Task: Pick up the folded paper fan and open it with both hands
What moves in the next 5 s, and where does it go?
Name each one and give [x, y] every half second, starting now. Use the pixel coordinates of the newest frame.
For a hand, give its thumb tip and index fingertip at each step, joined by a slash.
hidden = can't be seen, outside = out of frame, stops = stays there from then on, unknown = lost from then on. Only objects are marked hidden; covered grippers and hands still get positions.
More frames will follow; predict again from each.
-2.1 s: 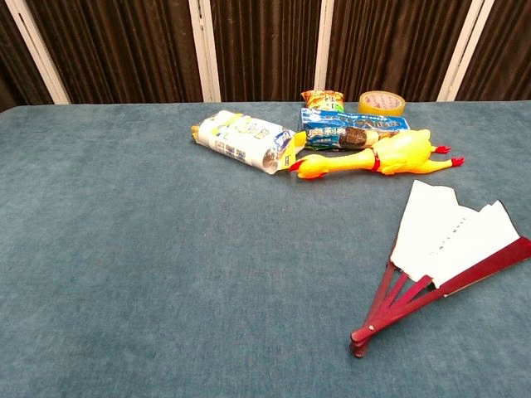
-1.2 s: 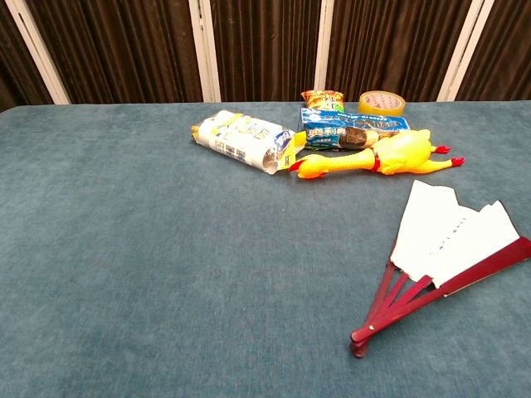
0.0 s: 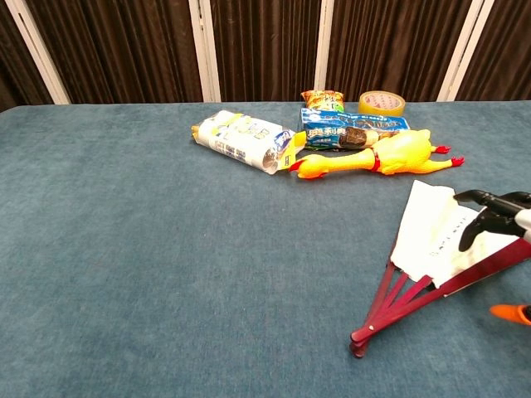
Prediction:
paper folding fan with red ribs: [444, 253] [444, 253] [444, 253] [446, 252] [448, 234] [421, 158] [358, 97] [248, 95] [115, 135] [102, 124] [100, 113]
left robot hand: outside outside outside outside outside outside outside outside outside [31, 180]/[49, 96] [74, 170]/[69, 123]
right robot hand: [490, 309]/[461, 250] [476, 303]/[459, 264] [460, 300]/[453, 275] [450, 290]/[457, 273] [459, 245]/[465, 235] [436, 165]/[443, 151] [366, 93]/[372, 77] [244, 87]/[249, 68] [99, 123]/[105, 103] [80, 105]/[88, 84] [68, 89]/[76, 66]

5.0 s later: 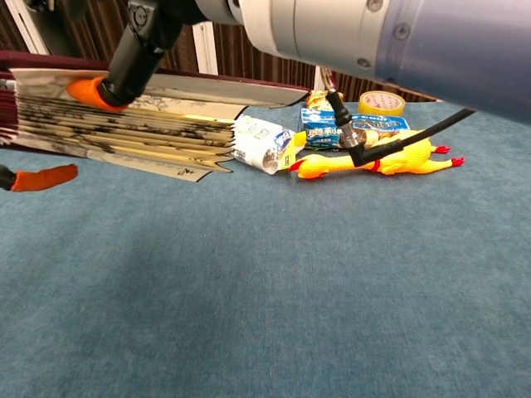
paper folding fan with red ribs: [100, 113] [114, 102] [149, 82] [169, 77] [158, 86] [154, 89] [157, 81] [164, 63] [203, 57] [234, 69] [261, 88]
left robot hand: [76, 169]/[71, 124] [85, 159]/[83, 137] [82, 143]/[85, 133] [95, 162]/[107, 122] [133, 187]/[140, 127] [174, 163]/[166, 127] [167, 144]/[154, 122] [134, 117]/[118, 96] [94, 96]/[84, 74] [69, 84]/[65, 64] [88, 89]/[88, 57]
right robot hand: [67, 88]/[76, 65] [81, 73]/[88, 47] [128, 45]/[134, 20] [148, 33]/[154, 9] [134, 44]/[141, 18] [132, 45]/[138, 18] [163, 36]/[168, 11] [223, 27]/[226, 5] [298, 31]/[302, 12] [356, 48]/[362, 29] [394, 69]/[394, 47]

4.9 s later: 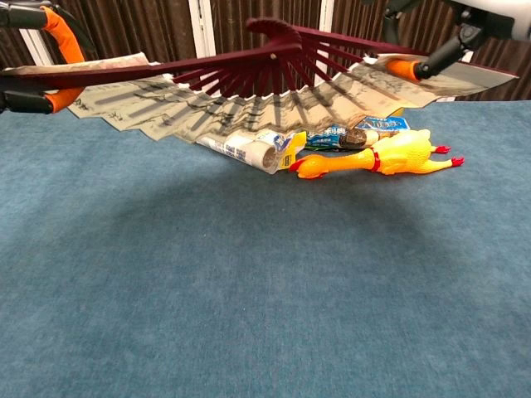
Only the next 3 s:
paper folding fan with red ribs: [257, 85] [274, 98] [270, 104] [377, 158] [369, 175] [360, 193] [353, 207]
left robot hand: [83, 86]/[80, 66] [110, 99]/[119, 19] [95, 100]/[79, 0] [20, 114]/[0, 17] outside outside outside
right robot hand: [387, 66]/[393, 46] [422, 83]/[398, 50] [441, 98]/[432, 30] [490, 90]/[483, 20] outside outside outside

